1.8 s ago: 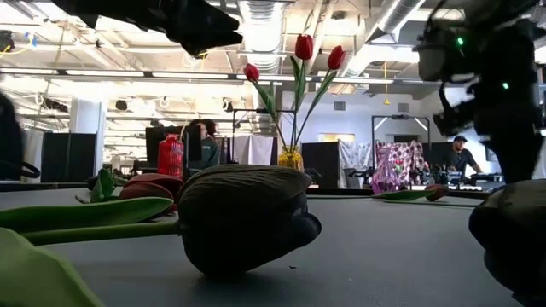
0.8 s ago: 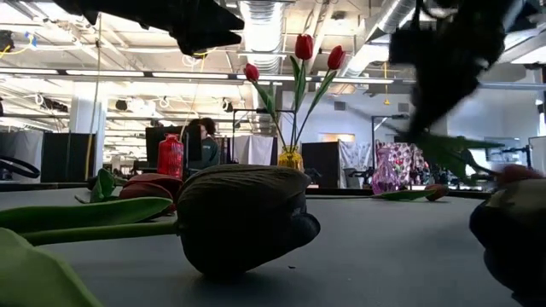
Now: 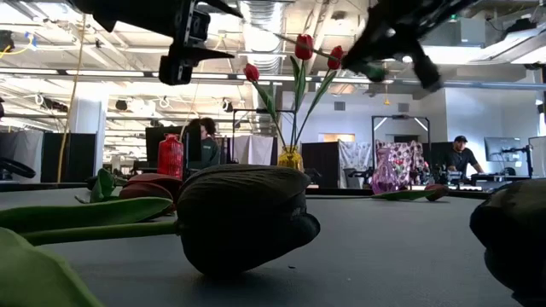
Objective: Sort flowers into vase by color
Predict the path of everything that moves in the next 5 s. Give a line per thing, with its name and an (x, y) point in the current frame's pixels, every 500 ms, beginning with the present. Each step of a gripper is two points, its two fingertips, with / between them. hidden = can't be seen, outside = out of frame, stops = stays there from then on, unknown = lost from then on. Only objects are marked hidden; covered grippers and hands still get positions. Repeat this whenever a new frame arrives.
dark red tulip: (355, 61) (322, 61) (290, 61) (288, 61) (288, 62) (266, 30) (231, 18) (199, 35) (180, 60) (180, 72) (186, 92)
robot's left gripper: (234, 56)/(243, 20) (276, 80)/(285, 39) (289, 68)/(291, 26) (286, 65)/(287, 58) (287, 62)/(287, 62) (275, 28)/(275, 28) outside (201, 42)/(201, 42) (180, 68)/(180, 68) (182, 83)/(182, 83) (187, 104)/(187, 104)
robot's right gripper: (344, 65)/(343, 64) (310, 57)/(309, 56) (299, 62)/(298, 60) (295, 62)/(294, 61) (292, 66)/(288, 56) (302, 90)/(294, 62) (334, 138)/(325, 118) (376, 180)/(365, 166) (375, 163)/(370, 153) (374, 144)/(370, 137) (377, 143)/(372, 136)

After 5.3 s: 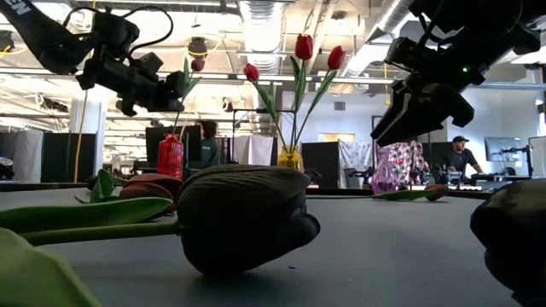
dark red tulip: (185, 101) (169, 103) (167, 104) (171, 104) (162, 104) stops
dark red tulip: (130, 191) (130, 191) (130, 191) (130, 191) (130, 191) (130, 191) (130, 191) (130, 191) (130, 191) (131, 191) (220, 107)
robot's left gripper: (183, 110)/(183, 110) (172, 113)/(177, 111) (165, 135)/(174, 129) (163, 118)/(171, 114) (150, 121)/(156, 115) (129, 122)/(129, 110) (99, 110)/(81, 93) (92, 150)/(64, 140) (97, 206)/(66, 208) (85, 211)/(81, 212) (165, 133)/(165, 133)

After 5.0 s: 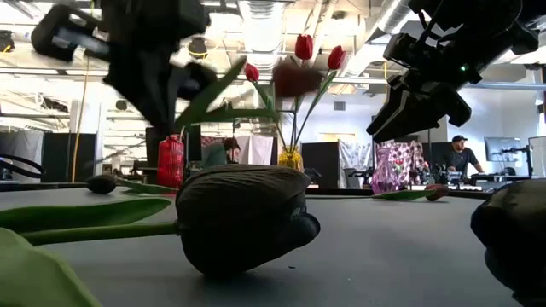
dark red tulip: (220, 107) (224, 24) (214, 36) (205, 45) (198, 53) (197, 60) (195, 69) (190, 81) (187, 90) (188, 105) (189, 109)
robot's left gripper: (165, 133)/(165, 133) (237, 13)/(237, 13) (216, 41)/(216, 41) (210, 48)/(210, 48) (200, 59)/(200, 59) (198, 68)/(198, 68) (196, 82)/(196, 82) (188, 94)/(188, 94) (184, 106)/(184, 106) (176, 115)/(182, 118) (175, 124)/(182, 130)

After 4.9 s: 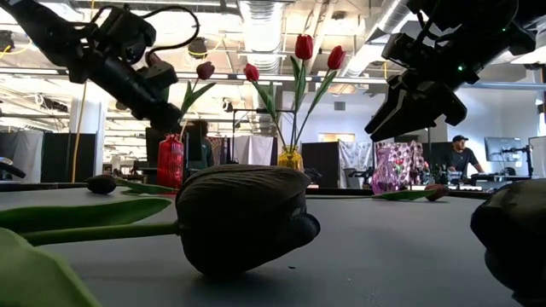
dark red tulip: (391, 195) (391, 195) (391, 195) (391, 195) (391, 195) (391, 195) (395, 191) (364, 174) (319, 141) (301, 122) (296, 115)
robot's left gripper: (173, 124)/(180, 131) (196, 110)/(200, 116) (232, 81)/(229, 74) (265, 84)/(261, 81) (264, 92)/(261, 91) (263, 99)/(260, 98) (263, 99)/(261, 97) (269, 107)/(271, 97) (273, 126)/(277, 106) (270, 129)/(275, 108) (265, 127)/(269, 103)
robot's right gripper: (371, 138)/(366, 131) (371, 139)/(366, 131) (375, 150)/(372, 144) (374, 166)/(373, 164) (355, 194)/(353, 191) (364, 207)/(363, 206) (364, 195)/(363, 195) (335, 181)/(335, 180) (300, 132)/(300, 132) (289, 110)/(289, 109) (282, 103)/(282, 103)

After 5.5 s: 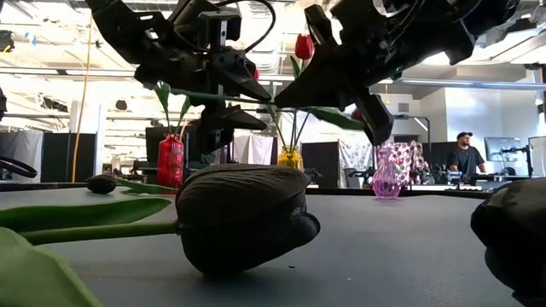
dark red tulip: (292, 108) (283, 107) (282, 112) (278, 110) (275, 108) (274, 101) (247, 50) (230, 16) (217, 27) (200, 38) (189, 47)
robot's left gripper: (264, 126)/(268, 102) (261, 122)/(265, 96) (260, 121)/(264, 96) (262, 115)/(263, 106) (262, 110)/(262, 109) (266, 113)/(266, 113) (243, 48)/(243, 48) (232, 24)/(232, 24) (218, 53)/(218, 53) (192, 63)/(192, 63) (186, 71)/(186, 71)
robot's right gripper: (277, 103)/(277, 102) (275, 104)/(275, 103) (274, 109)/(274, 108) (273, 109)/(273, 108) (269, 102)/(269, 101) (273, 106)/(266, 89) (310, 130)/(301, 115) (324, 160)/(317, 150) (331, 165)/(323, 157) (335, 169)/(326, 161) (334, 169)/(326, 161)

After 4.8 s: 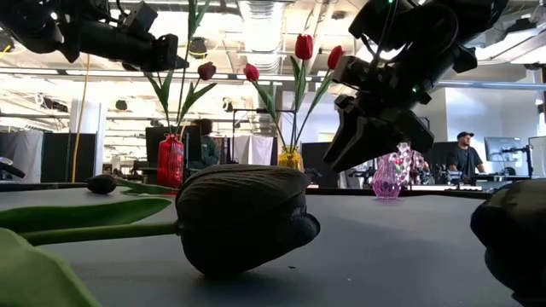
dark red tulip: (164, 105) (164, 105) (164, 105) (164, 105) (163, 104) (161, 102) (157, 99) (154, 97) (156, 97) (159, 95) (160, 93)
dark red tulip: (189, 44) (187, 51) (188, 59) (189, 67) (190, 75) (189, 84) (188, 91) (185, 92) stops
robot's left gripper: (188, 66)/(188, 66) (184, 73)/(184, 73) (182, 77)/(182, 77) (185, 89)/(185, 89) (183, 98)/(183, 98) (180, 110)/(180, 110) (177, 116)/(177, 116) (176, 117)/(177, 117) (173, 119)/(178, 120) (176, 121)/(181, 121) (173, 126)/(178, 126)

